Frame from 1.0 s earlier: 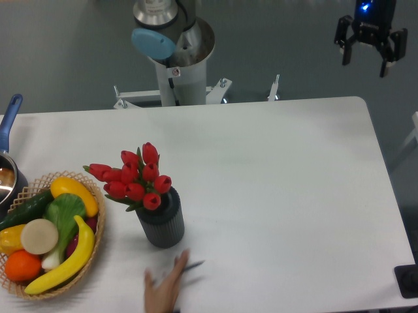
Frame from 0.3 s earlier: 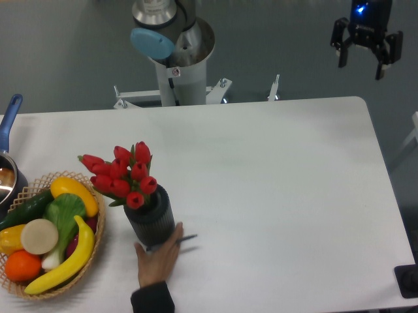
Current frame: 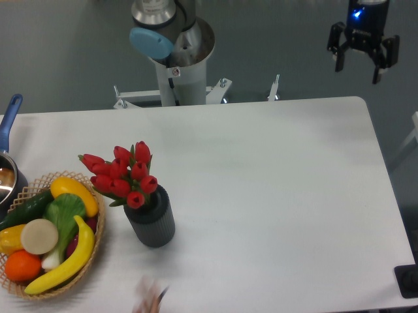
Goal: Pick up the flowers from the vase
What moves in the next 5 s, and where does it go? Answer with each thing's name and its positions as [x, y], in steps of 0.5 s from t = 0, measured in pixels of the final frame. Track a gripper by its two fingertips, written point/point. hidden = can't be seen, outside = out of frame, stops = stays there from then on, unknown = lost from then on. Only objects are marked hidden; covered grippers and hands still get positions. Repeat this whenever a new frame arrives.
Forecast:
gripper: [374, 82]/[339, 71] [367, 90]/[329, 81] [354, 103]/[314, 96] [334, 119]/[294, 110] [300, 140]/[261, 126] [266, 152]/[230, 135] [220, 163]/[189, 141] [184, 174]/[159, 148] [161, 187]/[140, 158] [154, 195]/[133, 163] [151, 201]/[131, 169]

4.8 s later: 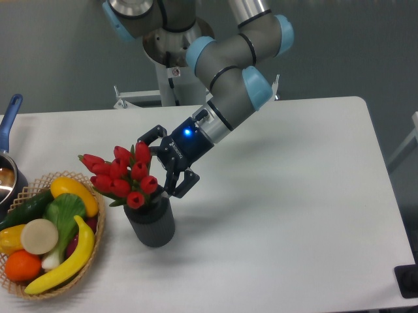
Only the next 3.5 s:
red tulip bouquet: [125, 181] [124, 184] [123, 187] [123, 186] [120, 177] [116, 162] [112, 147] [116, 138]
dark gray ribbed vase: [150, 217] [151, 217] [151, 217] [152, 217] [153, 218] [155, 220] stops
gripper: [151, 199]/[131, 167] [147, 202]/[132, 178] [142, 199]/[134, 185] [143, 198]/[134, 184] [140, 187]/[130, 173] [134, 174]/[122, 159] [133, 162]/[119, 146] [163, 145]/[146, 130]

